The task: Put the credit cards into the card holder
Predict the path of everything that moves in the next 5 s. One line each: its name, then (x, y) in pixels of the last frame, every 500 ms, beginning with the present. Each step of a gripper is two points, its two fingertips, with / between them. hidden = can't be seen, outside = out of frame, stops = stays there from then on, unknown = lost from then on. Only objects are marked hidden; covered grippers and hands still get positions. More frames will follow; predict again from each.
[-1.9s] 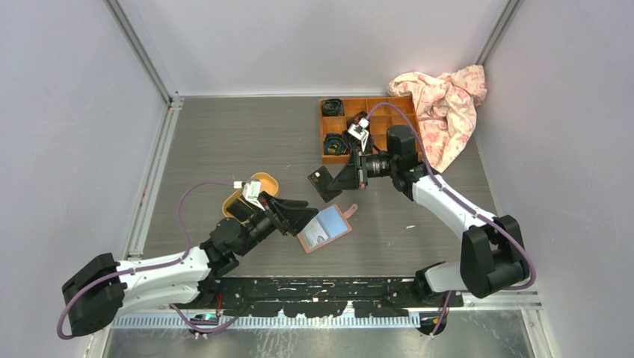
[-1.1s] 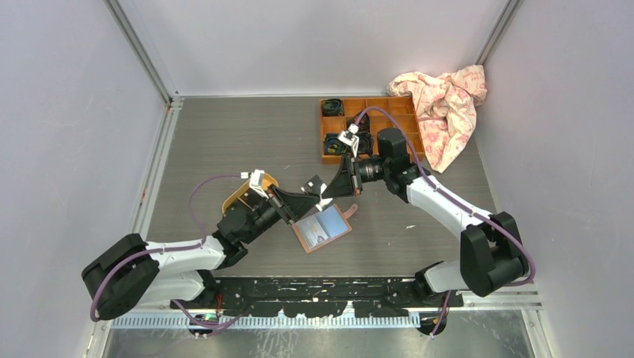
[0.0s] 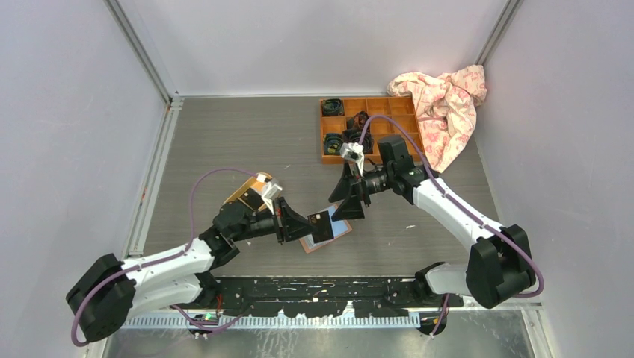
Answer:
black credit card: (321, 226) (323, 228) (323, 228) (331, 213) (341, 203) (344, 204) (344, 205) (339, 205) (330, 205) (324, 217) (320, 227)
robot's left gripper: (317, 226)/(318, 227) (320, 229)/(320, 229) (320, 228)/(320, 228) (304, 217)/(311, 223) (283, 245)/(297, 245) (295, 246)/(307, 243) (297, 235)/(305, 232) (295, 217)/(306, 216) (285, 220)/(300, 229) (300, 223)/(312, 233) (318, 221)/(320, 224)
robot's right gripper: (331, 217)/(329, 200) (328, 220)/(326, 209) (325, 218)/(325, 218) (332, 203)/(333, 203) (343, 195)/(343, 195) (345, 197)/(345, 197) (345, 198)/(345, 198) (342, 197)/(342, 196) (334, 196)/(334, 196) (327, 209)/(327, 208) (326, 219)/(326, 219)

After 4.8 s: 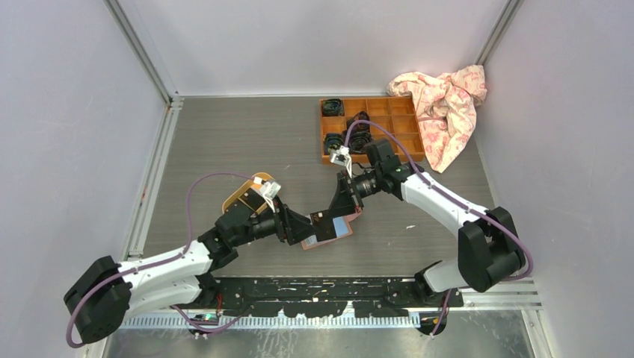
black credit card: (323, 225) (317, 229) (310, 232) (309, 229) (311, 227) (314, 227) (314, 223) (315, 225) (318, 228) stops
robot's left gripper: (311, 221)/(318, 228) (322, 224)/(322, 224) (305, 229)/(305, 229) (298, 226)/(299, 226) (305, 222)/(305, 221) (309, 220)/(309, 220) (308, 212)/(308, 212) (309, 219)/(310, 219) (310, 222)/(311, 221) (313, 224)/(314, 223) (315, 223)/(316, 222)
robot's right gripper: (325, 216)/(325, 216) (327, 221)/(327, 221) (339, 218)/(340, 205) (345, 220)/(346, 205) (355, 238)/(350, 214) (355, 235)/(350, 212) (356, 236)/(351, 213) (355, 236)/(350, 214) (354, 236)/(349, 215) stops

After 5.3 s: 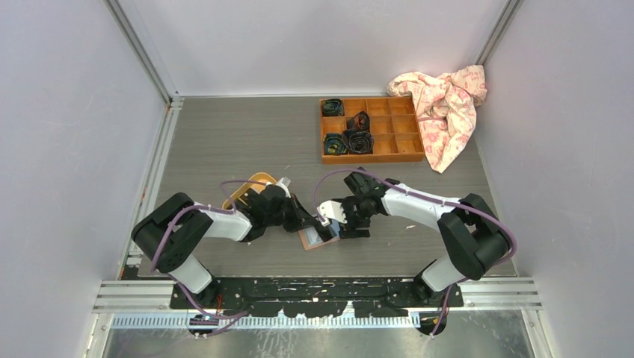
black credit card: (322, 228) (323, 228) (323, 228) (324, 227) (326, 226) hidden hidden hidden (334, 222) stops
robot's left gripper: (317, 223)/(317, 222) (316, 222)/(316, 222) (317, 220)/(318, 220) (319, 220)/(319, 219) (319, 220)/(319, 219) (319, 220)/(319, 219) (319, 220)/(320, 219) (317, 220)/(320, 219) (305, 209)/(308, 208) (280, 223)/(291, 224) (281, 229)/(290, 227)
robot's right gripper: (351, 237)/(346, 216) (351, 237)/(345, 216) (350, 237)/(346, 217) (342, 232)/(340, 215) (315, 229)/(315, 229) (315, 231)/(315, 231) (319, 228)/(319, 227) (330, 224)/(330, 223) (335, 215)/(336, 211) (334, 212)/(338, 207) (336, 217)/(340, 214)

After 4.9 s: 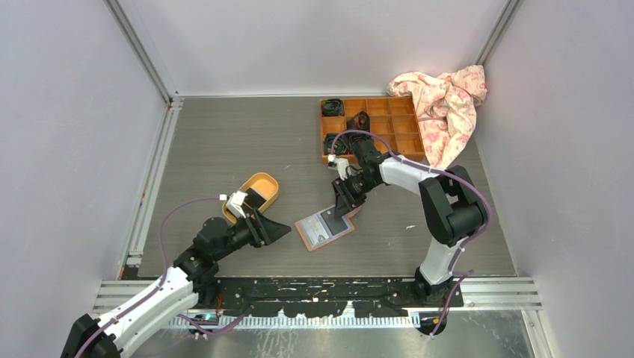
robot's left gripper: (280, 228)/(290, 227) (282, 231)/(291, 228) (285, 235)/(294, 233) (289, 239)/(296, 237) (291, 239)/(298, 237) (292, 239)/(299, 238) (292, 240)/(299, 238) stops

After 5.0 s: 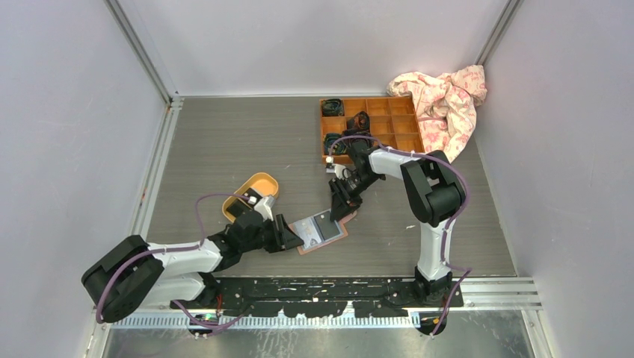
robot's left gripper: (295, 242)/(303, 241) (296, 242)/(303, 241) (296, 242)/(303, 241) (294, 231)/(301, 230) (303, 228)/(312, 227) (311, 226)/(323, 225) (314, 225)/(325, 224) (316, 226)/(327, 225) (319, 227)/(326, 227) (318, 228)/(323, 227) (315, 229)/(320, 229)
robot's right gripper: (331, 220)/(335, 220) (328, 219)/(331, 219) (325, 218)/(329, 219) (326, 219)/(328, 219) (325, 221)/(326, 221) (324, 221)/(325, 222) (323, 224)/(324, 224) (322, 224)/(323, 225) (322, 224)/(324, 225) stops

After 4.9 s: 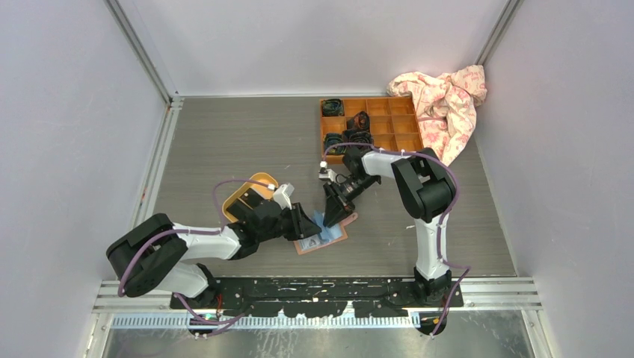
robot's left gripper: (315, 229)/(321, 228) (313, 230)/(320, 229) (307, 231)/(315, 230) (292, 231)/(300, 230) (252, 211)/(276, 215) (231, 205)/(254, 201) (222, 217)/(238, 206) (223, 221)/(233, 213) (227, 222)/(232, 218) stops
robot's right gripper: (324, 225)/(327, 226) (333, 229)/(336, 221) (335, 232)/(336, 223) (335, 231)/(336, 221) (340, 230)/(340, 219) (338, 219)/(341, 207) (288, 191)/(293, 179) (246, 198)/(256, 191) (248, 198)/(261, 191) (246, 200)/(258, 195) (246, 195)/(255, 194)

